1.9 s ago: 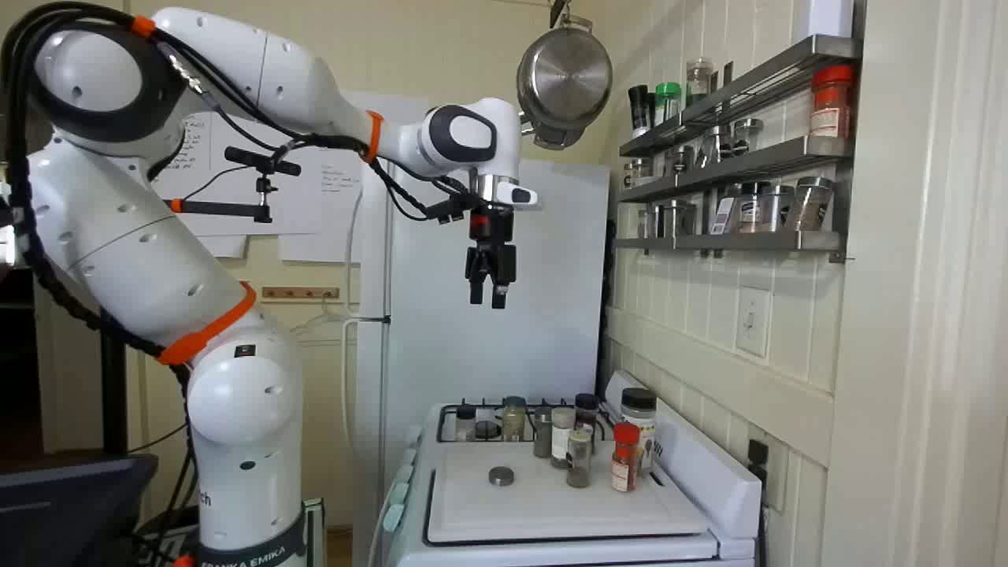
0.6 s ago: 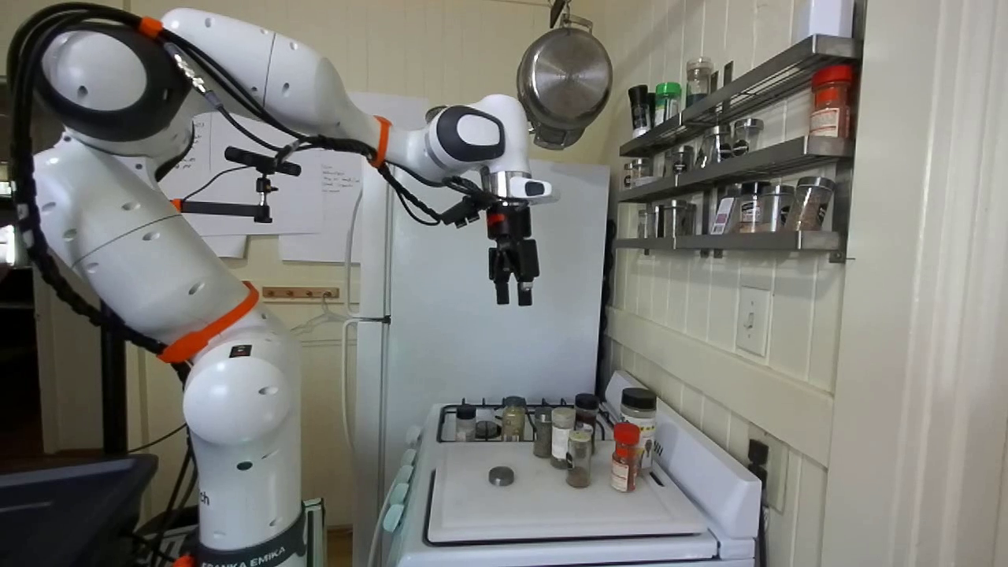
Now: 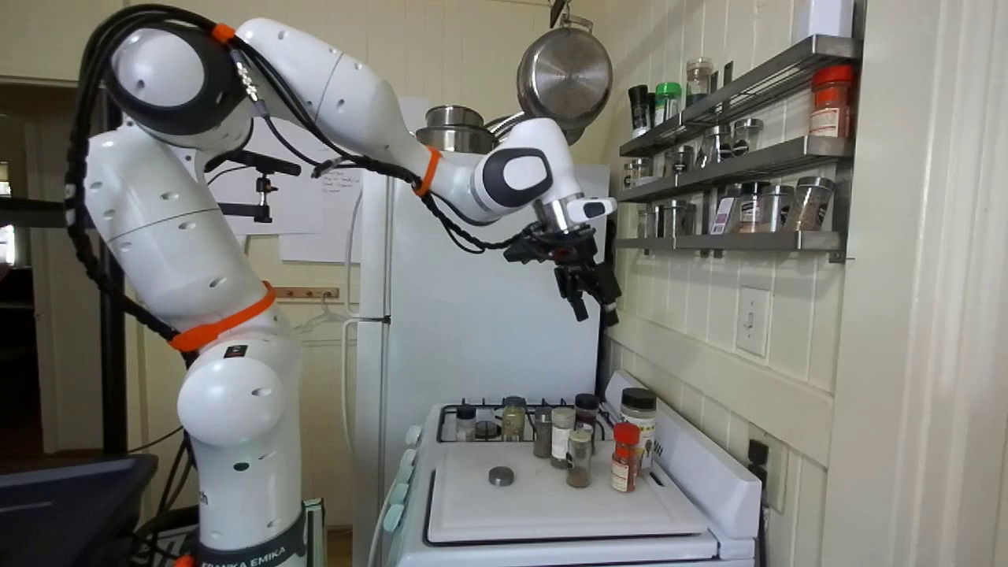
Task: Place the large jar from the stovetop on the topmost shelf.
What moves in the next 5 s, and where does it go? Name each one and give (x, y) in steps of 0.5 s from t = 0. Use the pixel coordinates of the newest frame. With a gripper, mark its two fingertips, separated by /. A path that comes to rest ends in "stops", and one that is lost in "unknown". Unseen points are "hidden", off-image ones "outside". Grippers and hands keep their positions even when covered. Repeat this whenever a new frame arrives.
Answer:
gripper: (613, 325)/(585, 321) (631, 358)/(600, 347) (632, 361)/(601, 350) (646, 385)/(614, 372) (641, 395)/(609, 381) (642, 409)/(609, 395) (644, 418)/(611, 402) stops

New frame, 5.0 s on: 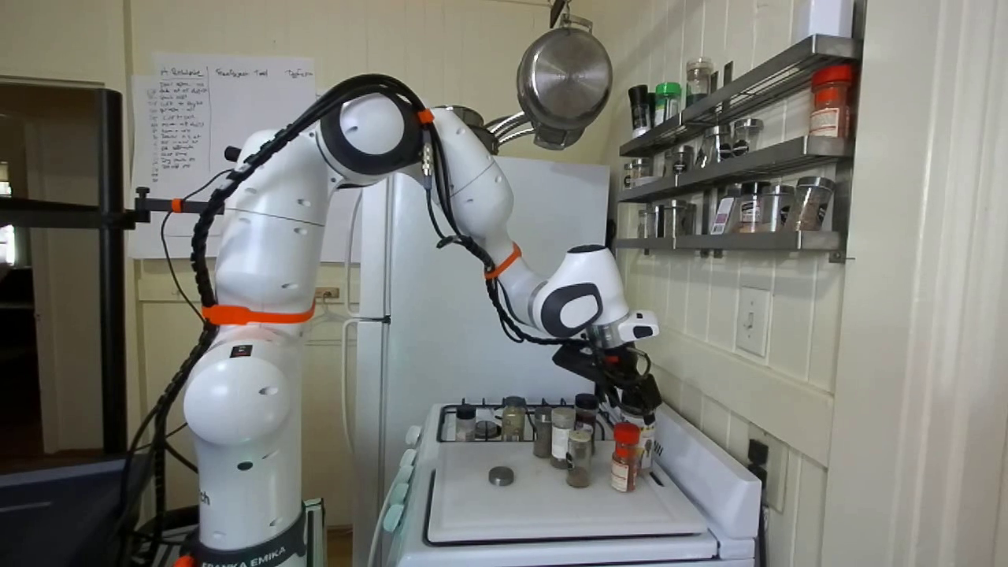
large spice jar with black lid and white-yellow label: (636, 432) (636, 432) (635, 432) (635, 432) (633, 430) (633, 427) (626, 359) (604, 269) (597, 198) (598, 194) (600, 125)
gripper: (649, 421)/(616, 406) (654, 418)/(621, 405) (647, 422)/(617, 407) (643, 418)/(615, 403) (635, 421)/(616, 410) (637, 418)/(616, 409) (634, 350)/(613, 348) (605, 254)/(587, 257) (600, 178)/(584, 185) (602, 180)/(586, 187) (603, 106)/(588, 120)

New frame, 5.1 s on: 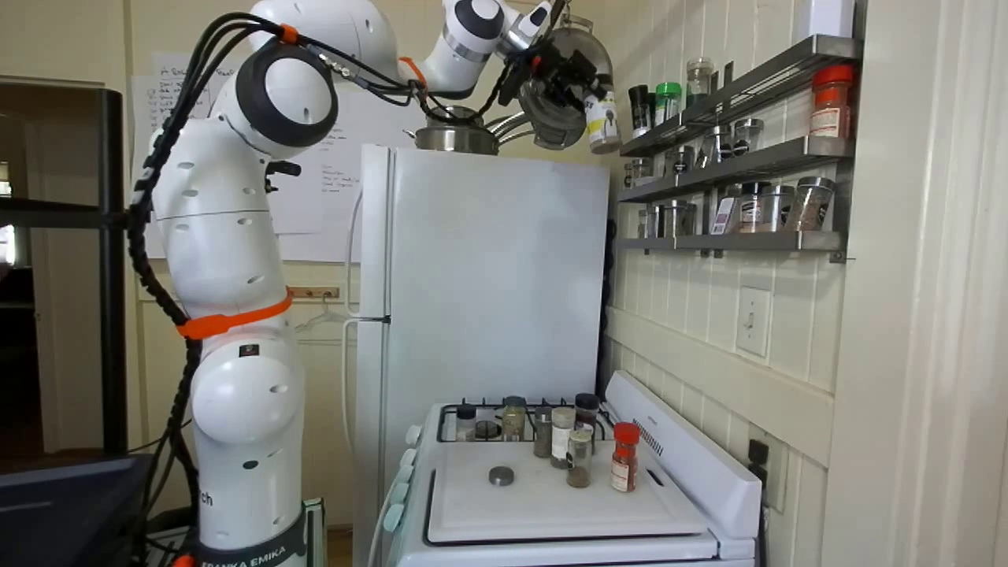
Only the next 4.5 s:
large spice jar with black lid and white-yellow label: (600, 115) (633, 82) (656, 80) (662, 87) (664, 92) (667, 96) stops
gripper: (605, 94)/(590, 109) (640, 55)/(623, 76) (660, 59)/(642, 80) (666, 66)/(647, 85) (670, 73)/(650, 90) (672, 80)/(653, 95) (666, 70)/(640, 91) (630, 97)/(607, 116) (582, 111)/(561, 132) (579, 153)/(551, 168)

